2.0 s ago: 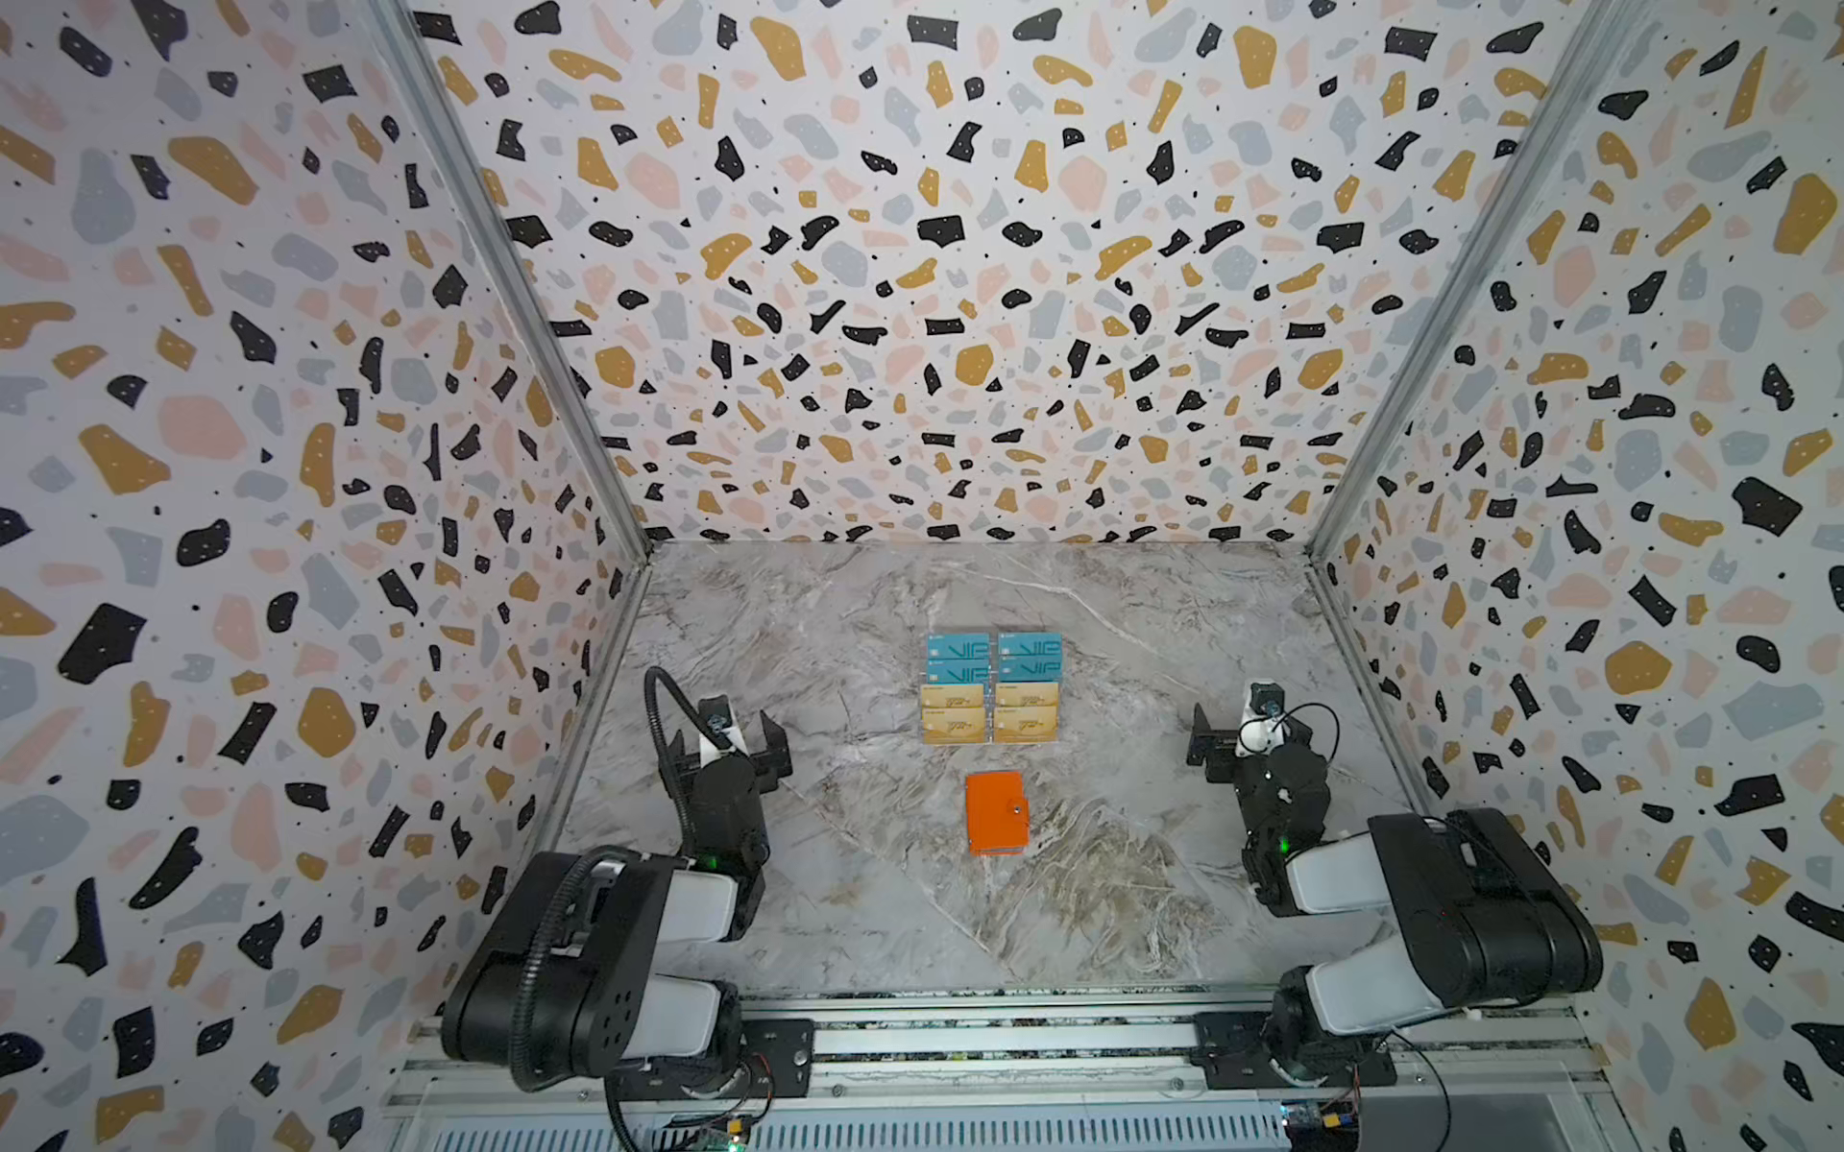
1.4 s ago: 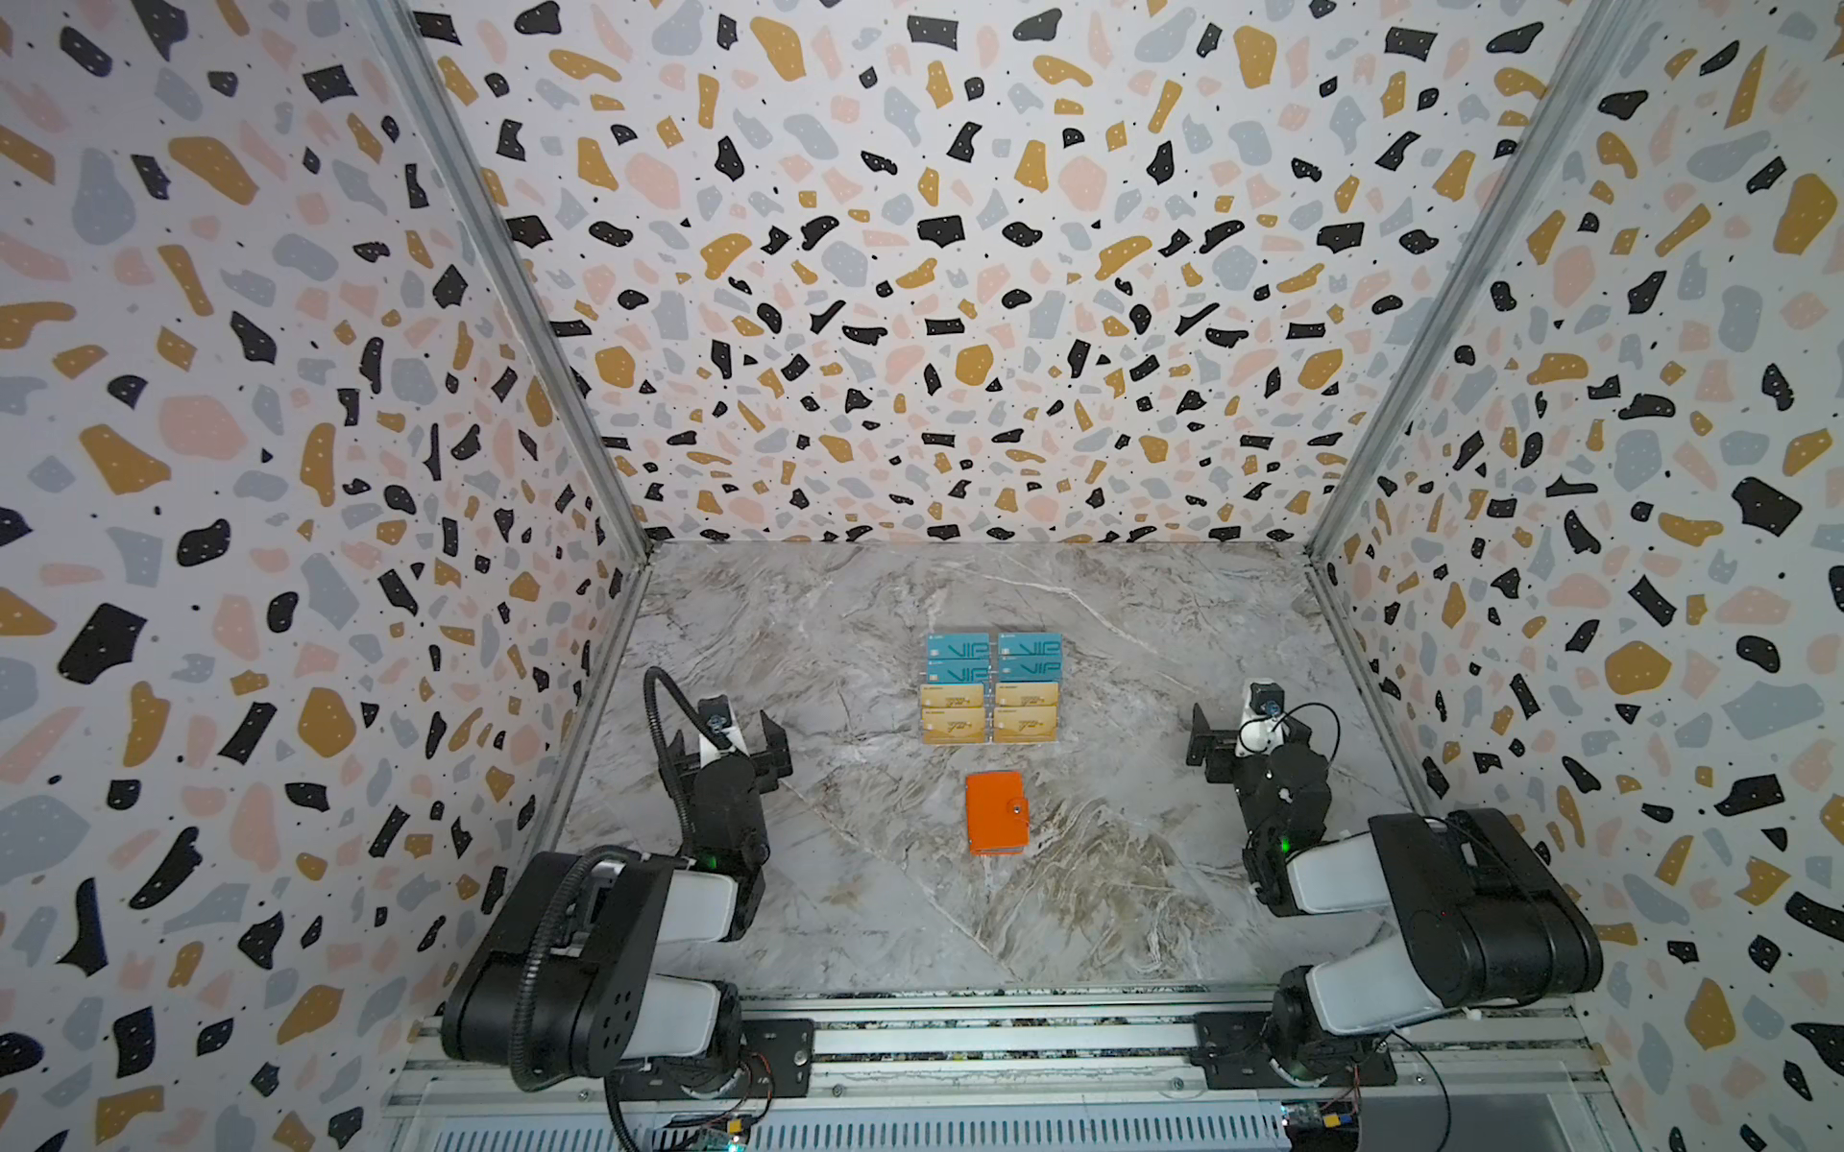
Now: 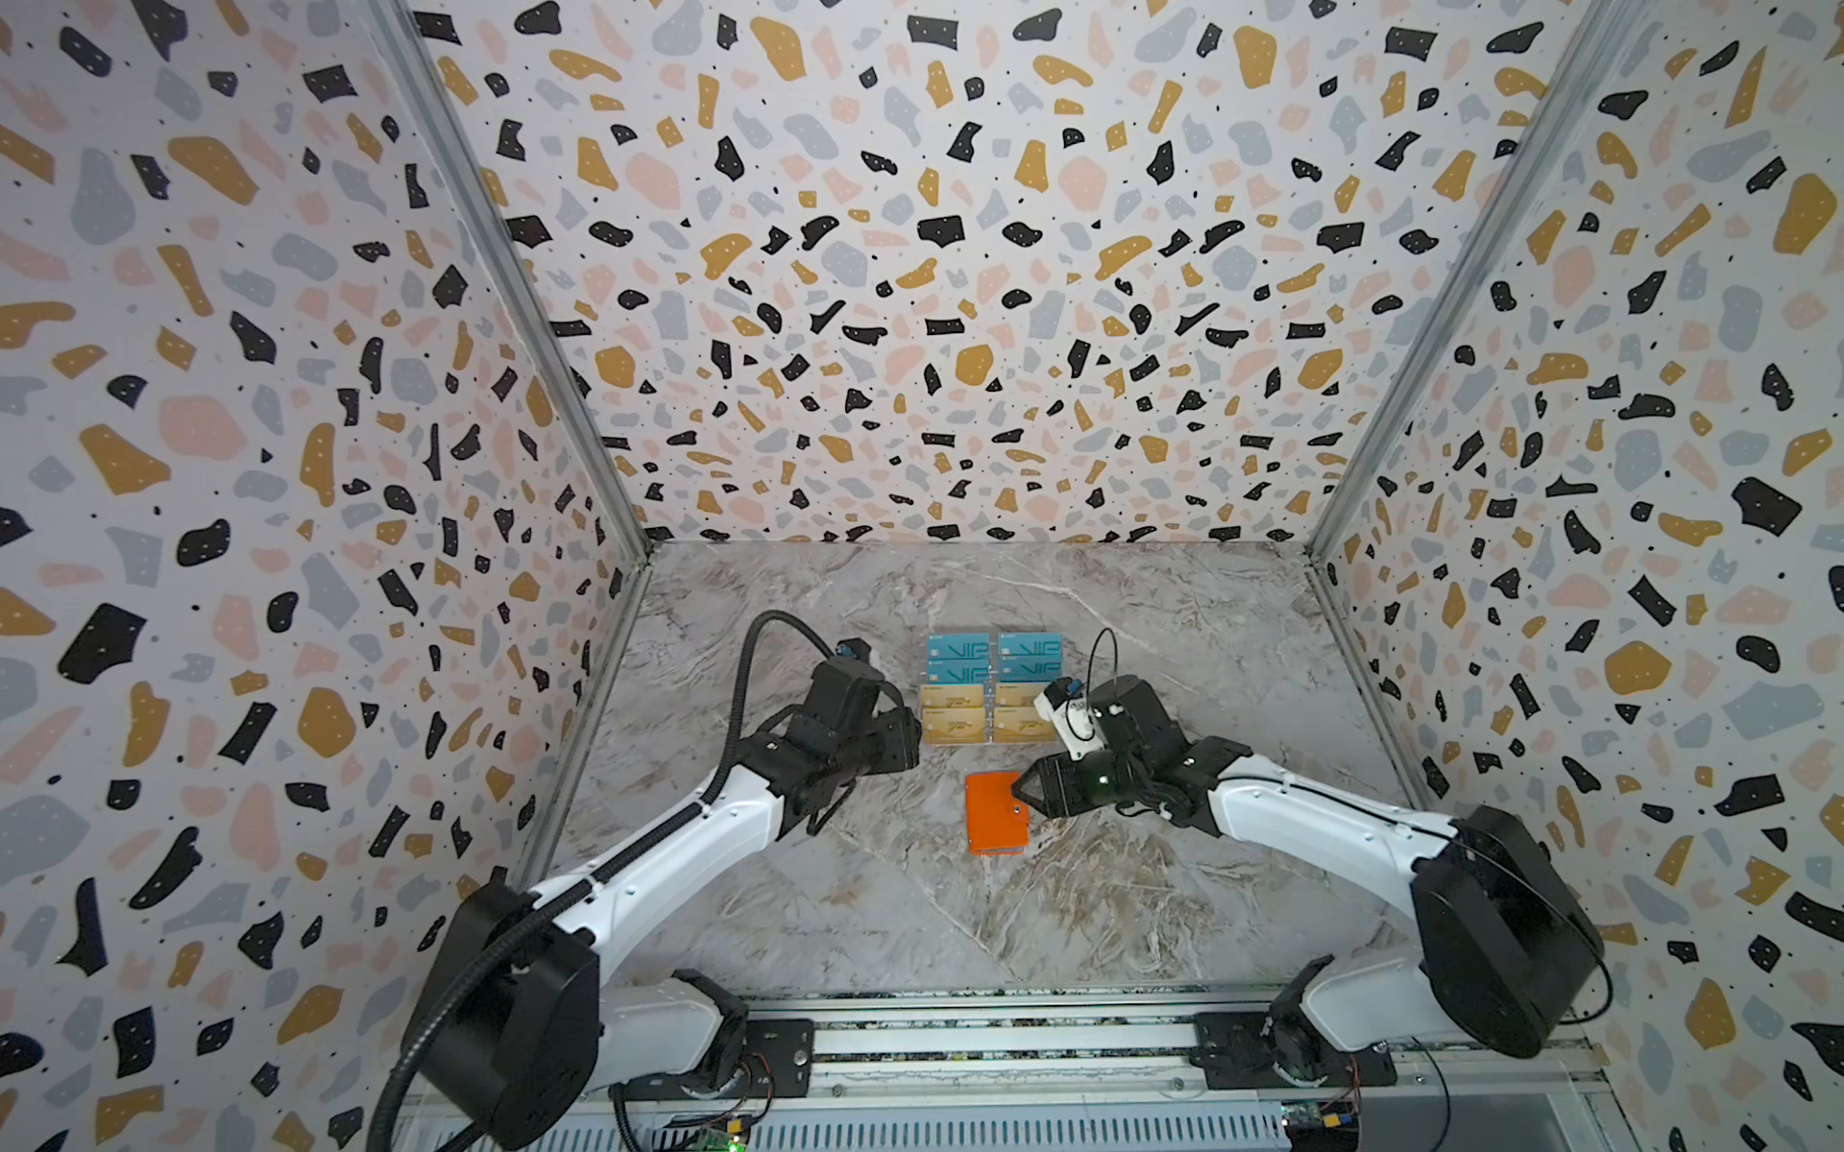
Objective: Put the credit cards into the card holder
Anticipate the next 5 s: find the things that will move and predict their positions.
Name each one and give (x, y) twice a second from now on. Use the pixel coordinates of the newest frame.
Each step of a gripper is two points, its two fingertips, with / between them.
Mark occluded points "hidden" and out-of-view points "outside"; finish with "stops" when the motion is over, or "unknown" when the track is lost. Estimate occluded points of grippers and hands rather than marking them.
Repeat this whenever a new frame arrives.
robot's left gripper: (873, 731)/(913, 725) (938, 779)/(969, 774) (945, 809)/(975, 803) (969, 803)/(996, 796) (987, 799)/(1007, 790) (982, 804)/(998, 798) (998, 799)/(1006, 795) (989, 785)/(991, 784) stops
robot's right gripper: (1014, 787)/(1039, 781) (1011, 814)/(1031, 811) (1015, 812)/(1031, 809) (1020, 810)/(1032, 808) (1024, 810)/(1033, 809) (1023, 815)/(1032, 814) (1022, 819)/(1031, 819) (1020, 806)/(1041, 805) (996, 792)/(1020, 788) stops

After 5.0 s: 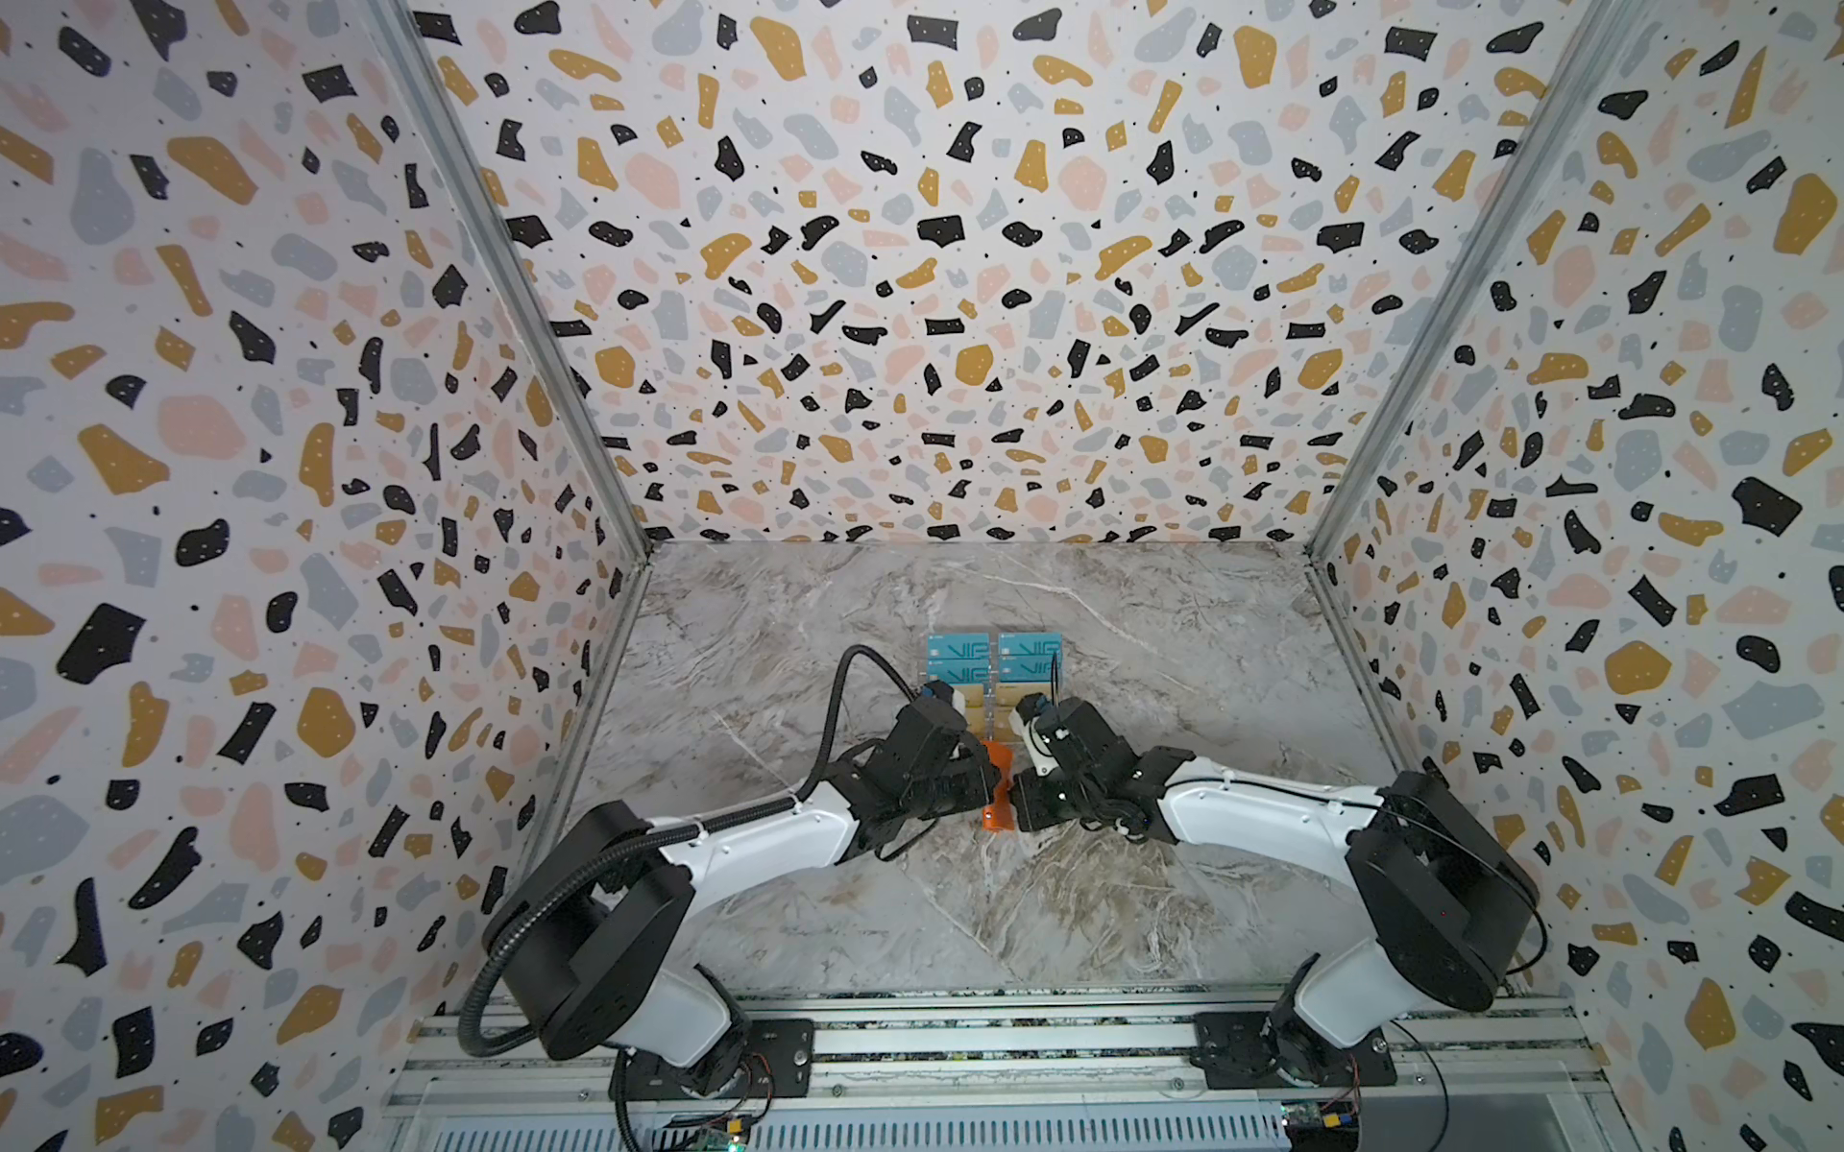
robot's left gripper: (996, 775)/(999, 775) (1006, 766)/(1008, 766) (1008, 765)/(1009, 764) (1009, 755)/(1010, 754) (1016, 756)/(1017, 755) (1015, 753)/(1018, 750) (965, 669)/(998, 658) (995, 719)/(1041, 719) (998, 723)/(1046, 725) (996, 727)/(1041, 730) (989, 733)/(1030, 735)
robot's right gripper: (1012, 794)/(1013, 794) (1037, 785)/(1038, 785) (1041, 788)/(1061, 787) (1043, 796)/(1057, 785) (1047, 795)/(1051, 786) (1048, 790)/(1048, 789) (1043, 790)/(1043, 790) (1023, 769)/(1024, 769) stops

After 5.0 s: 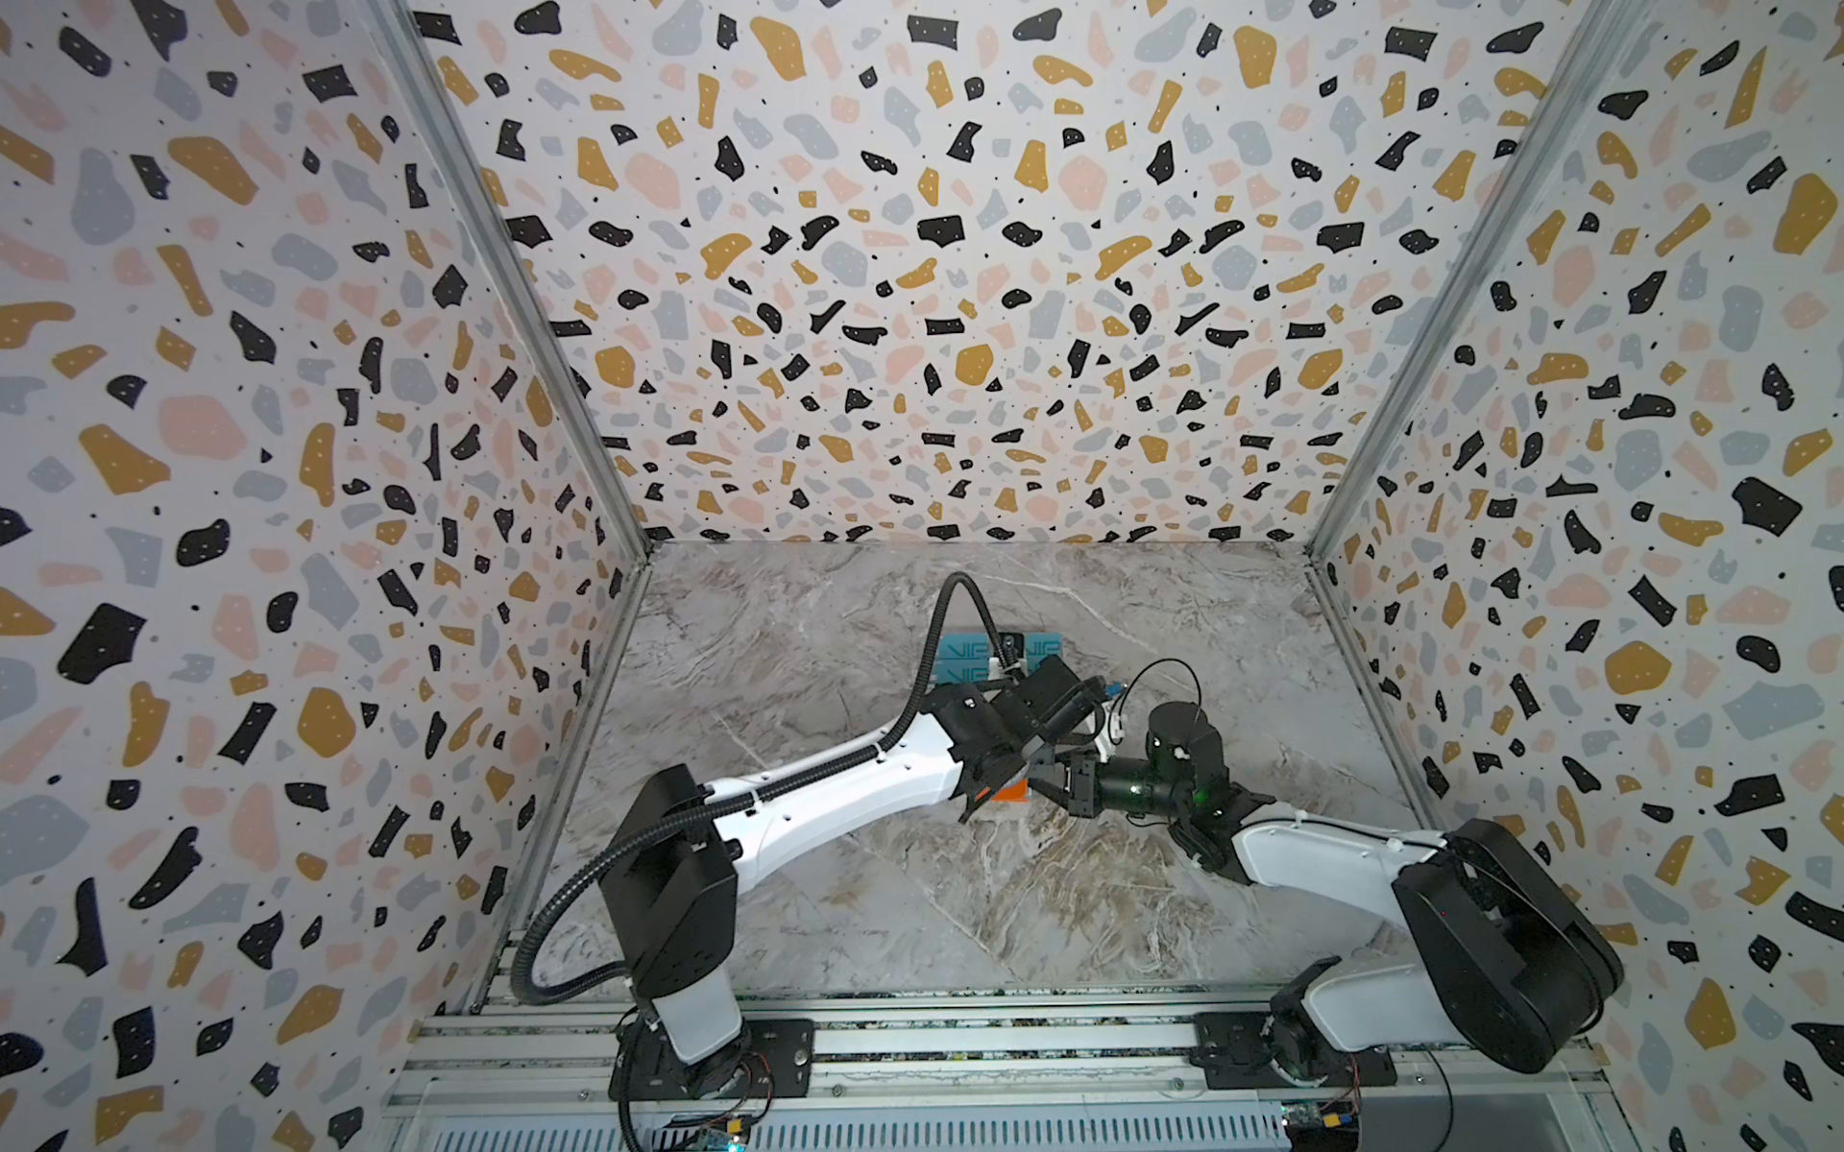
orange card holder: (1023, 763) (1016, 767) (1010, 773) (1003, 780) (1011, 813) stops
robot's left gripper: (989, 733)/(1030, 735) (977, 733)/(1012, 734) (976, 745)/(979, 745) (966, 750)/(966, 750) (990, 798)/(990, 798) (991, 804)/(992, 804) (957, 807)/(967, 806) (953, 788)/(972, 788) (1002, 769)/(1017, 765) (990, 778)/(1000, 775) (967, 799)/(988, 796)
robot's right gripper: (1018, 773)/(1020, 772) (1018, 774)/(1019, 774) (1020, 776)/(1022, 775) (1022, 778)/(1023, 777) (1037, 797)/(1053, 794) (1026, 816)/(1038, 812) (1015, 849)/(1022, 846) (1009, 853)/(1014, 851) (993, 848)/(1000, 845) (978, 838)/(991, 832) (977, 839)/(991, 833)

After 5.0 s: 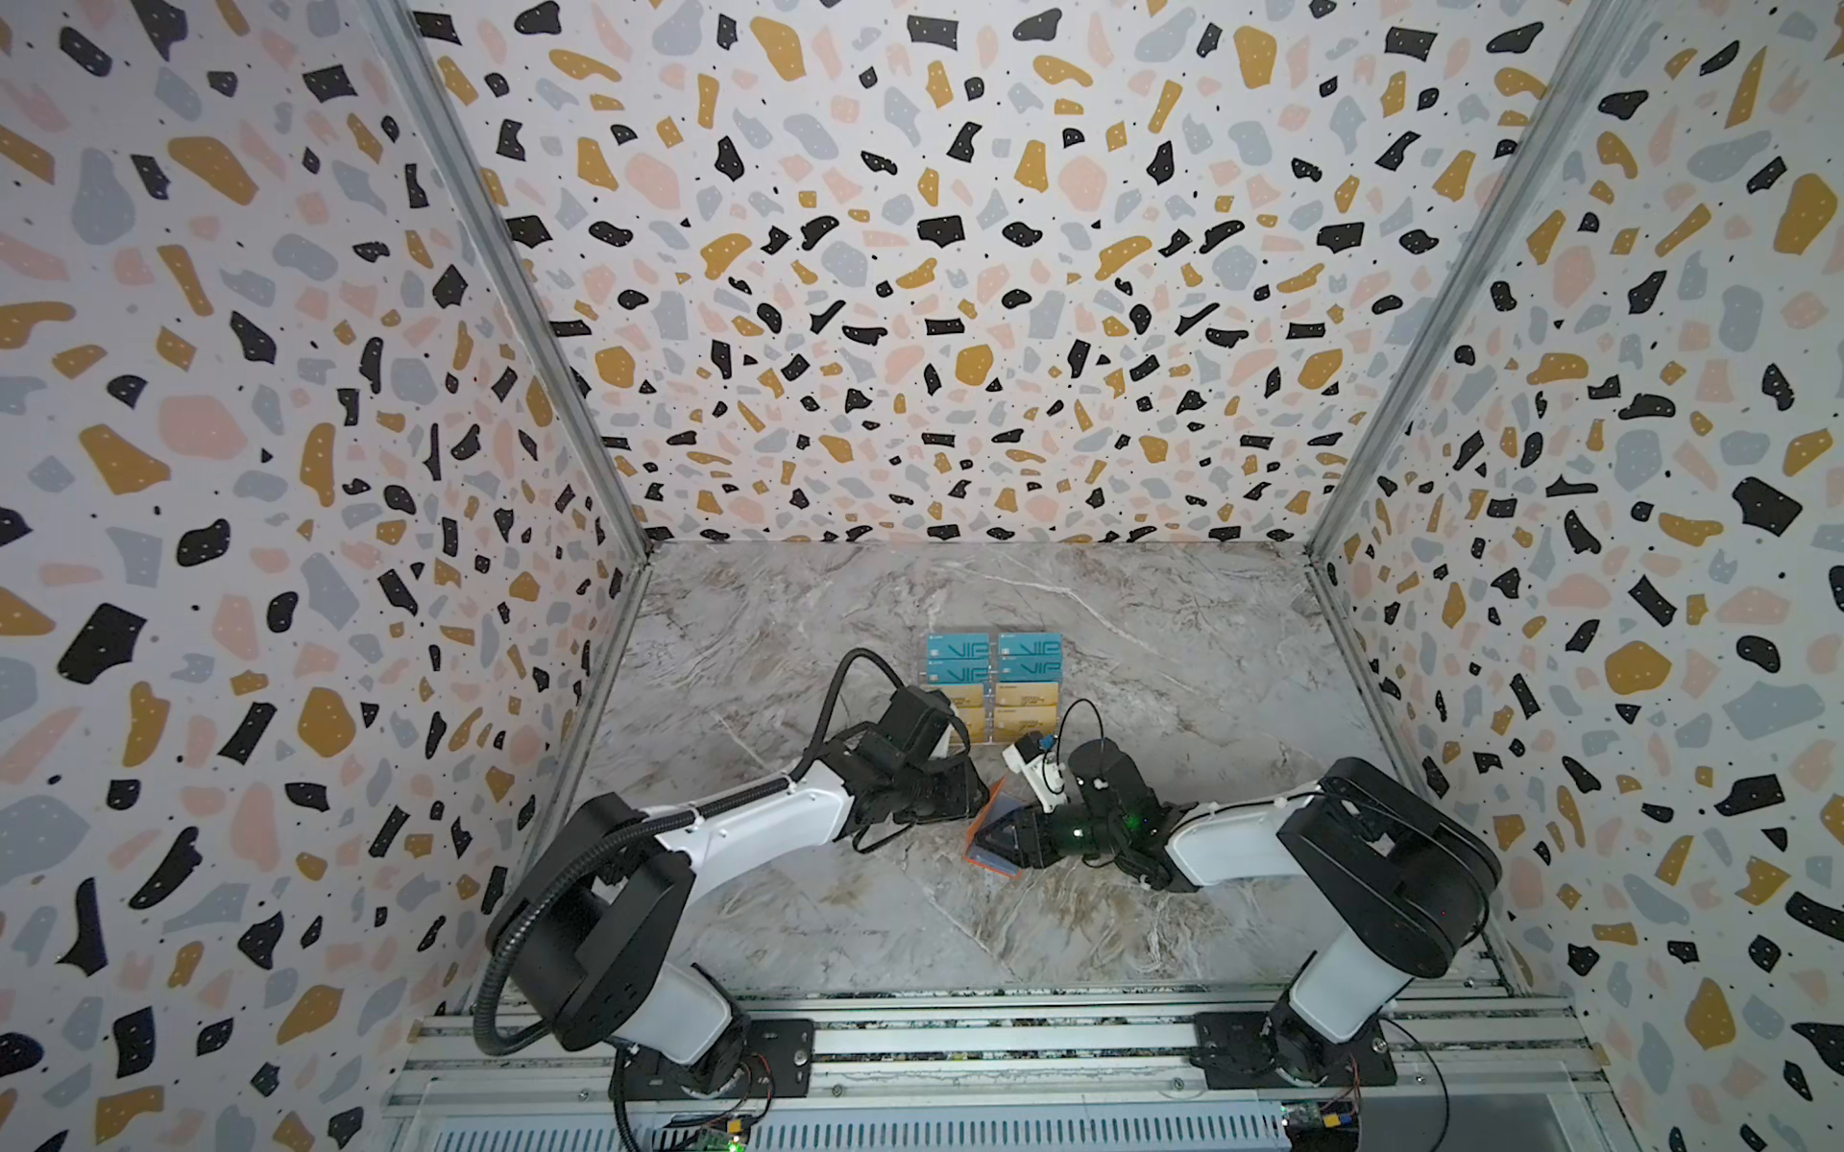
orange card holder: (1006, 824) (1003, 821) (1000, 822) (996, 824) (994, 826) (978, 821) (969, 821) stops
robot's left gripper: (967, 799)/(988, 796) (966, 802)/(996, 802) (973, 799)/(1004, 804) (965, 799)/(992, 808) (968, 810)/(969, 810) (950, 823)/(950, 823) (912, 832)/(935, 825) (941, 792)/(943, 792) (925, 837)/(925, 837) (938, 834)/(938, 834) (965, 820)/(970, 819)
robot's right gripper: (977, 839)/(990, 833) (973, 837)/(987, 831) (988, 819)/(996, 816) (994, 811)/(1002, 808) (993, 805)/(1000, 802) (963, 816)/(967, 813) (954, 831)/(959, 829) (948, 828)/(953, 825) (962, 831)/(967, 828) (981, 835)/(984, 833) (983, 832)/(987, 830)

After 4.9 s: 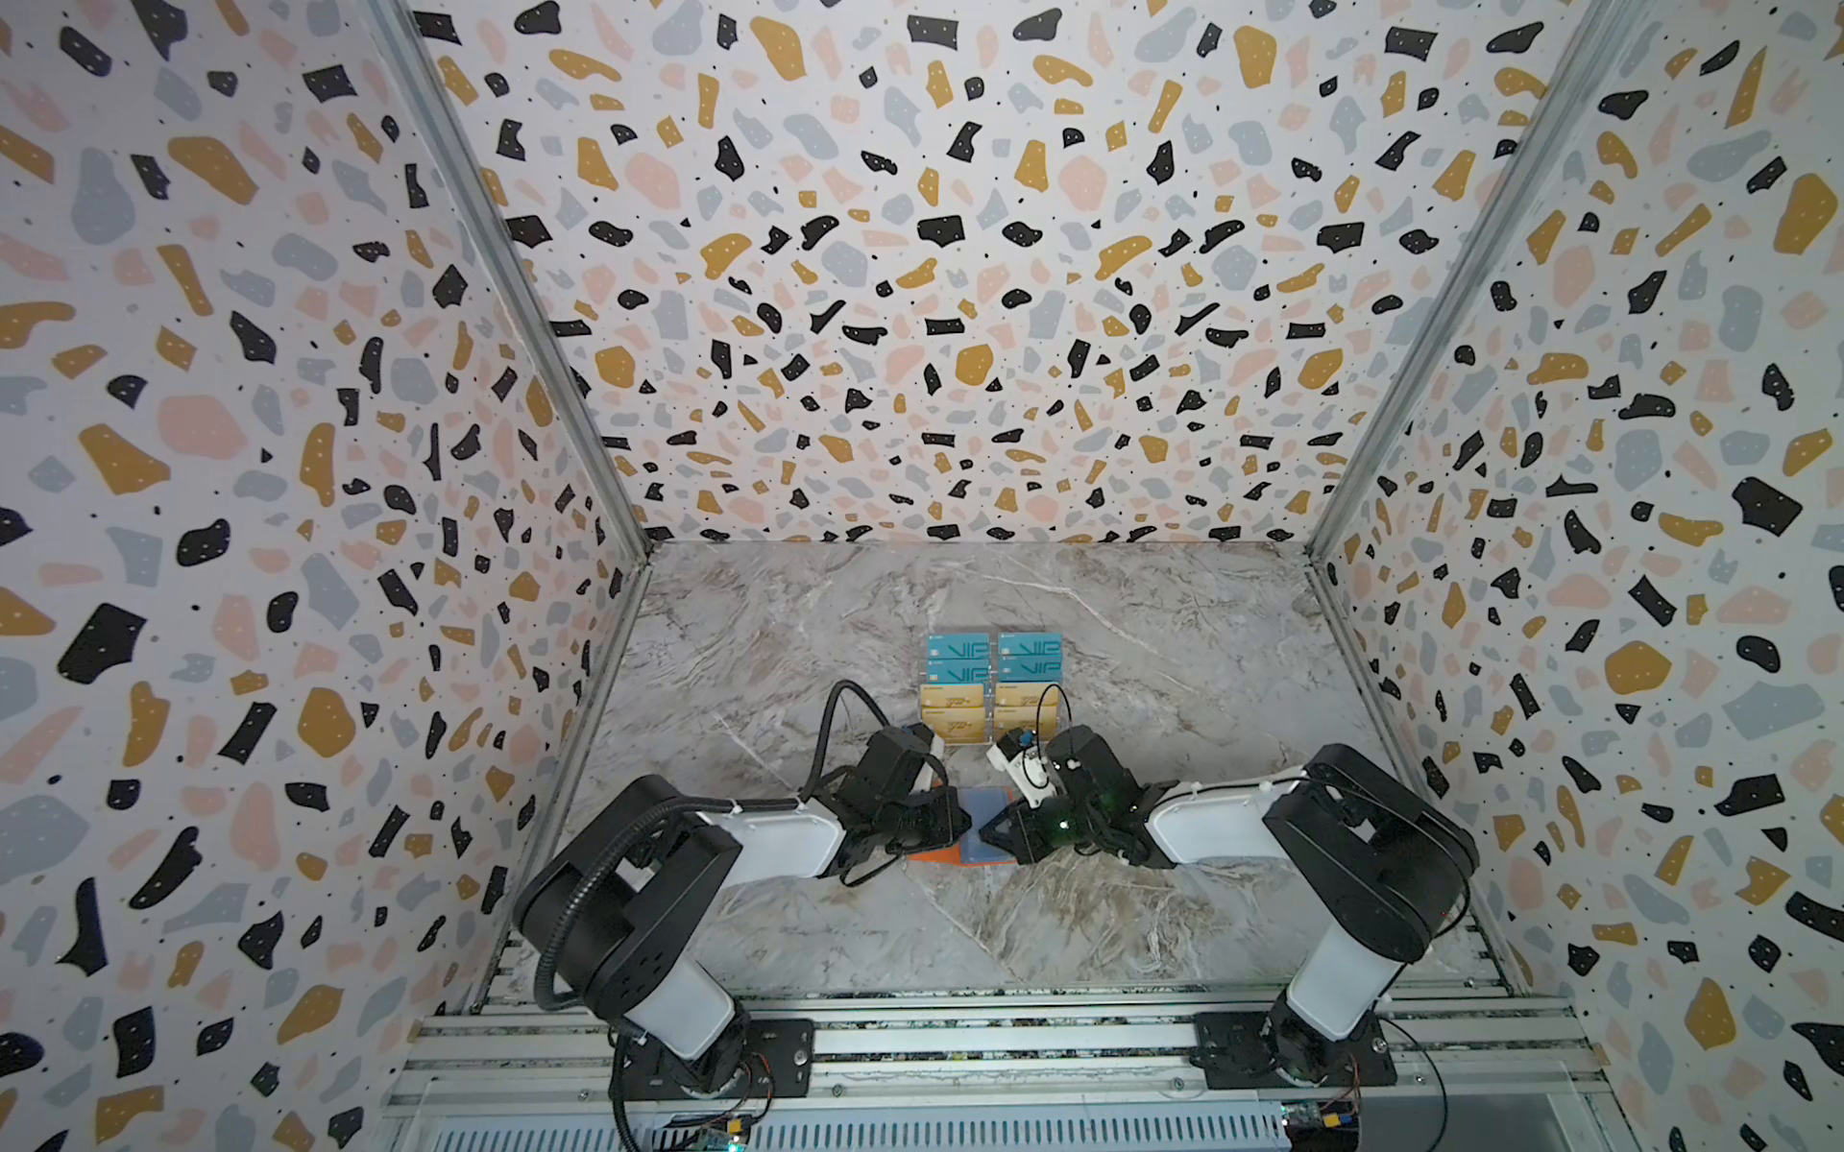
robot's left gripper: (964, 822)/(969, 821) (963, 815)/(976, 812) (971, 818)/(984, 814) (972, 830)/(984, 823) (978, 825)/(978, 825) (971, 821)/(971, 821) (970, 824)/(972, 822) (946, 803)/(967, 793) (910, 798)/(935, 789) (882, 766)/(915, 758) (891, 798)/(909, 794)
robot's right gripper: (983, 832)/(987, 830) (983, 832)/(987, 830) (985, 830)/(988, 828) (984, 829)/(988, 827) (995, 813)/(999, 811) (1001, 811)/(1005, 810) (989, 827)/(992, 825) (970, 819)/(973, 817) (956, 821)/(959, 819) (933, 807)/(938, 804) (924, 815)/(931, 811)

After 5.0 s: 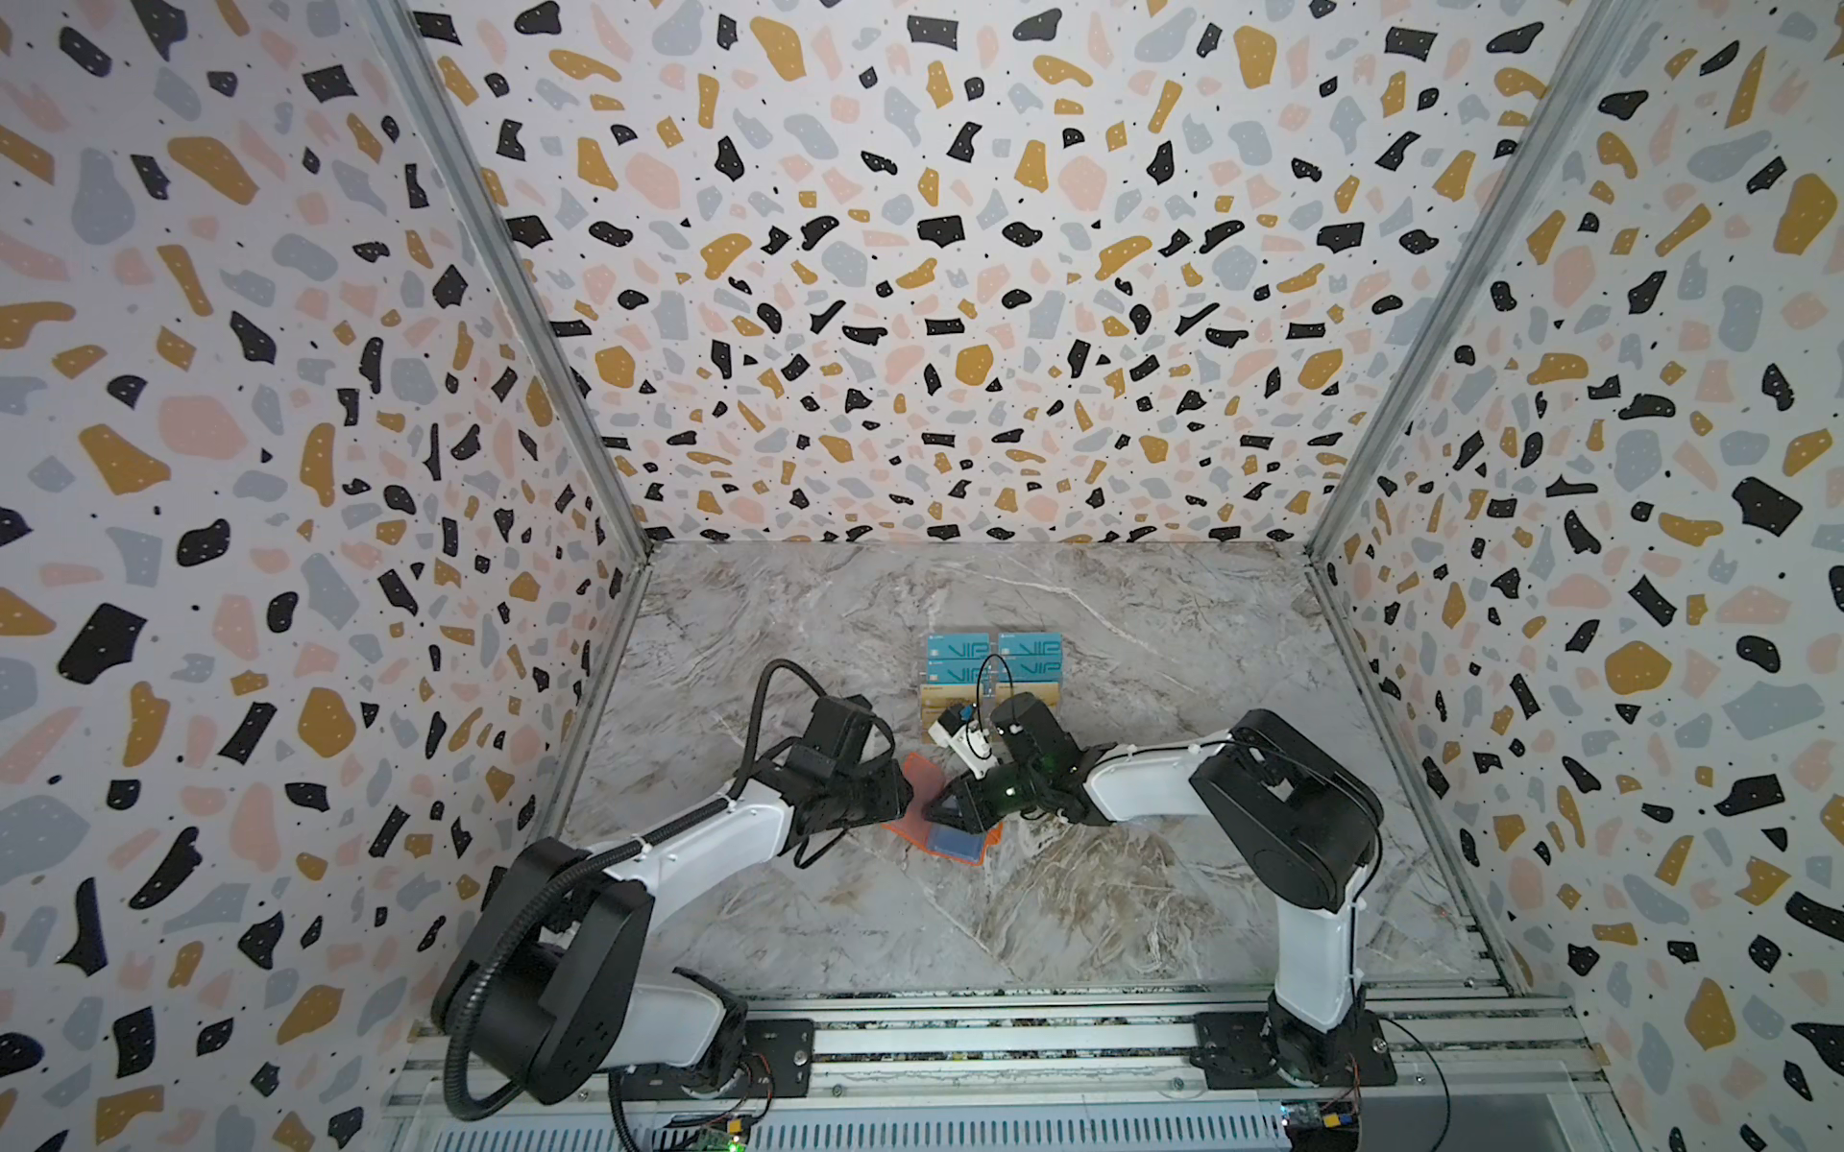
robot's left gripper: (889, 796)/(910, 792) (908, 829)/(910, 829) (898, 832)/(914, 827) (912, 831)/(919, 829) stops
robot's right gripper: (925, 815)/(931, 811) (936, 821)/(942, 817) (929, 834)/(933, 831) (929, 830)/(934, 827) (940, 781)/(952, 774) (987, 684)/(1005, 670) (998, 710)/(1014, 695) stops

